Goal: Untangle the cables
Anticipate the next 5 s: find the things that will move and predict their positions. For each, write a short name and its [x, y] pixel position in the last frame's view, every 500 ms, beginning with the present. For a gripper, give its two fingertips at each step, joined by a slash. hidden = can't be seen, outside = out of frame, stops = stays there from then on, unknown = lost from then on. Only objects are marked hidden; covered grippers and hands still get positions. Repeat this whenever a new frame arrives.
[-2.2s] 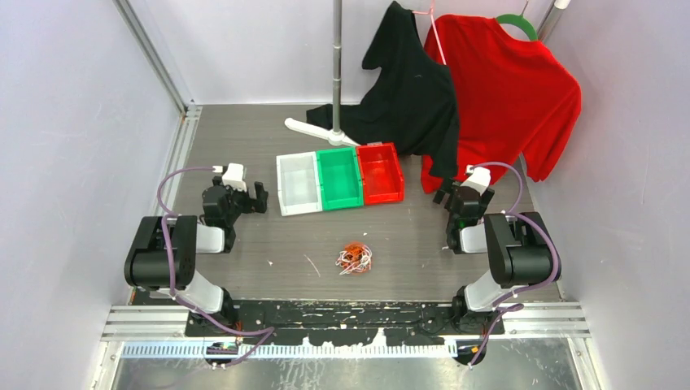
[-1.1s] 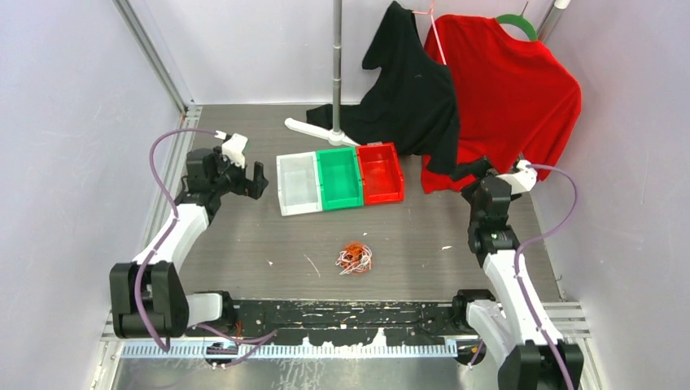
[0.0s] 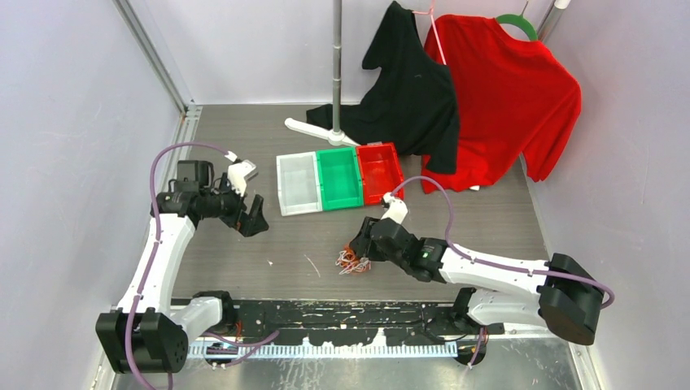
tangled cable bundle: [355, 259] [354, 259] [354, 259] [354, 259] [354, 259] [354, 259] [354, 259] [348, 256] [334, 253] [307, 256] [297, 259]
orange cable: [354, 253] [354, 253] [353, 253] [353, 252] [353, 252] [353, 252] [353, 252] [348, 249] [335, 244] [309, 244] [299, 246]
orange cable: [355, 256] [355, 256] [354, 256] [354, 255] [354, 255] [354, 255] [354, 255] [348, 252] [335, 249] [308, 251] [298, 252]
robot's left gripper: [247, 209]/[268, 226] [246, 209]/[268, 226] [247, 210]/[268, 228] [248, 212]/[268, 230] [257, 215]/[274, 233] [258, 215]/[275, 235] [256, 215]/[274, 236] [256, 215]/[273, 237] [255, 211]/[272, 234] [277, 216]/[287, 237] [286, 220]/[292, 234]
robot's right gripper: [351, 244]/[366, 246] [347, 246]/[362, 247] [356, 242]/[369, 243] [354, 246]/[354, 246] [342, 236]/[343, 236] [361, 247]/[373, 248] [354, 244]/[361, 245] [356, 244]/[356, 244] [333, 226]/[333, 226] [310, 227]/[310, 227] [296, 227]/[296, 227]

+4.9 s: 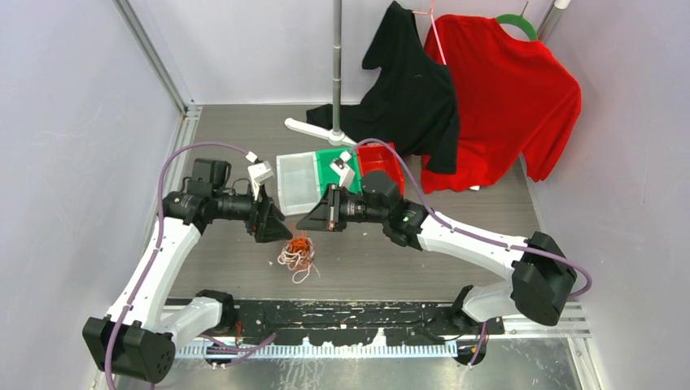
tangled cable bundle: [298, 256] [304, 264] [317, 267] [281, 245] [299, 258] [277, 253] [293, 256] [309, 248] [322, 270] stops
orange cable: [300, 245] [300, 250] [303, 251] [280, 240] [290, 243] [277, 242] [286, 237] [287, 222] [272, 210] [270, 215] [276, 221]
orange cable: [299, 250] [302, 258] [310, 263] [278, 247] [295, 258] [274, 253] [291, 256] [306, 246] [319, 264] [327, 265] [326, 265]
robot's left gripper: [286, 219]/[293, 235] [291, 232]/[291, 233] [284, 225]/[285, 226] [279, 218]/[279, 218] [274, 217]/[274, 217] [274, 219]/[274, 219] [269, 203]/[269, 204] [262, 187]/[263, 188] [243, 165]/[244, 166] [249, 174]/[250, 175] [249, 190]/[250, 191]
robot's right gripper: [297, 227]/[297, 227] [292, 229]/[292, 229] [316, 223]/[318, 223] [304, 246]/[324, 233] [285, 239]/[309, 223] [271, 228]/[296, 214] [276, 233]/[300, 221] [294, 239]/[317, 230] [322, 250]/[344, 245] [336, 250]/[352, 245] [338, 225]/[338, 225]

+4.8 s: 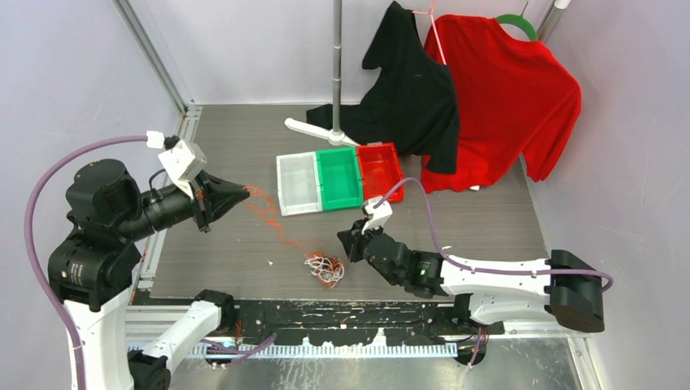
orange cable: [276, 221] [276, 222] [271, 222] [271, 221] [297, 209] [316, 217] [295, 233] [285, 237] [277, 226] [265, 205] [256, 195]
robot's left gripper: [249, 186]/[250, 187] [250, 189]/[250, 191] [250, 191]/[251, 192] [245, 193]/[246, 194] [229, 200]/[232, 203] [231, 200]/[256, 227] [255, 192]/[272, 228] [267, 204]/[274, 219] [268, 207]/[269, 208] [243, 181]/[244, 182] [230, 162]/[231, 163]
robot's right gripper: [339, 233]/[340, 233] [305, 233]/[331, 216] [271, 233]/[292, 211] [286, 213]/[286, 213] [331, 196]/[331, 196] [319, 187]/[319, 187] [286, 208]/[286, 208] [271, 219]/[271, 219] [271, 225]/[279, 217] [281, 235]/[303, 209] [265, 248]/[282, 229]

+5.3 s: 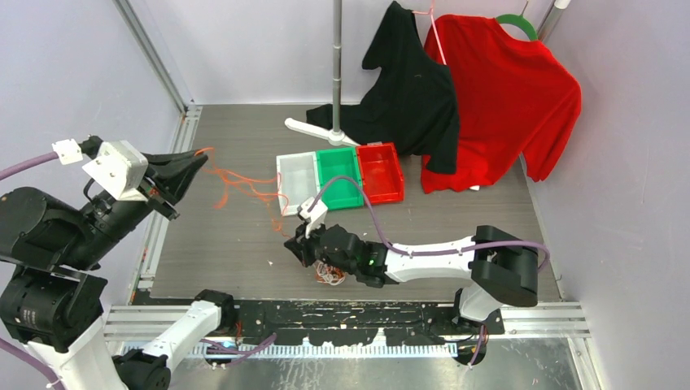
orange cable: [249, 189] [212, 144] [174, 99] [147, 77] [181, 113] [256, 162] [274, 170] [292, 177] [300, 184] stops
orange cable: [326, 256] [321, 248] [316, 239] [323, 246] [342, 259] [343, 246] stops
robot's left gripper: [207, 147]/[209, 149] [171, 96]/[173, 97] [126, 53]/[128, 54] outside [182, 74]/[183, 75] [246, 128]/[247, 129] [280, 136]/[281, 137] [293, 142]/[294, 143] [306, 158]/[307, 159] [301, 164]/[308, 173] [294, 175]/[307, 192]
robot's right gripper: [285, 243]/[285, 243] [318, 254]/[318, 254] [329, 258]/[329, 258] [344, 260]/[344, 260] [319, 257]/[333, 250] [363, 193]/[384, 195] [386, 191]/[407, 196] [381, 189]/[398, 194] [382, 190]/[397, 195] [382, 191]/[398, 197] [348, 223]/[365, 222]

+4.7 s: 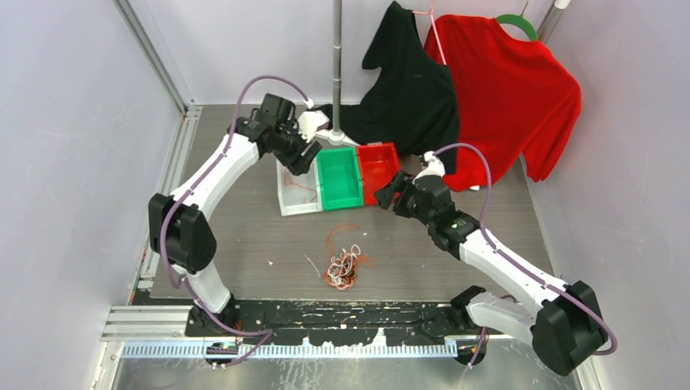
tangled cable bundle: [343, 269] [343, 269] [343, 269] [343, 269] [343, 269] [343, 269] [343, 269] [343, 269] [311, 244] [265, 223] [252, 217]
orange cable: [344, 242] [344, 242] [344, 242] [344, 242] [344, 242] [344, 242] [344, 242] [335, 232] [296, 173] [290, 169] [287, 170]
robot's left gripper: [295, 156]/[308, 171] [293, 195]/[303, 213] [290, 203]/[299, 220] [291, 214]/[300, 229] [310, 228]/[318, 244] [342, 217]/[343, 234] [349, 229]/[346, 242] [338, 212]/[338, 213] [287, 161]/[288, 162] [282, 148]/[283, 149] [273, 143]/[274, 144]
robot's right gripper: [375, 195]/[393, 200] [339, 244]/[355, 241] [346, 254]/[351, 252] [342, 244]/[342, 244] [353, 228]/[364, 226] [391, 217]/[409, 220] [399, 217]/[412, 220] [398, 217]/[411, 220] [351, 210]/[376, 206] [280, 243]/[303, 219] [277, 222]/[302, 204]

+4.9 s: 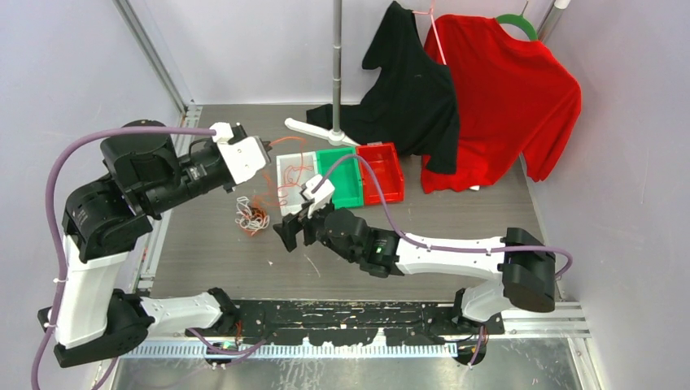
orange cable: [286, 169] [301, 177] [297, 169] [299, 169] [308, 168] [308, 163] [322, 144] [322, 131] [303, 168] [301, 176] [302, 182]
robot's left gripper: [272, 144]/[273, 145] [293, 145]/[294, 146] [289, 130]/[289, 131] [309, 143]/[309, 144] [324, 139]/[325, 140] [326, 137]/[327, 138] [319, 105]/[319, 106] [310, 74]/[311, 76] [297, 119]/[297, 120] [302, 144]/[302, 145] [301, 150]/[301, 151]
robot's right gripper: [275, 224]/[301, 205] [324, 225]/[344, 215] [362, 224]/[382, 220] [365, 224]/[385, 221] [365, 224]/[385, 221] [367, 225]/[387, 222] stops

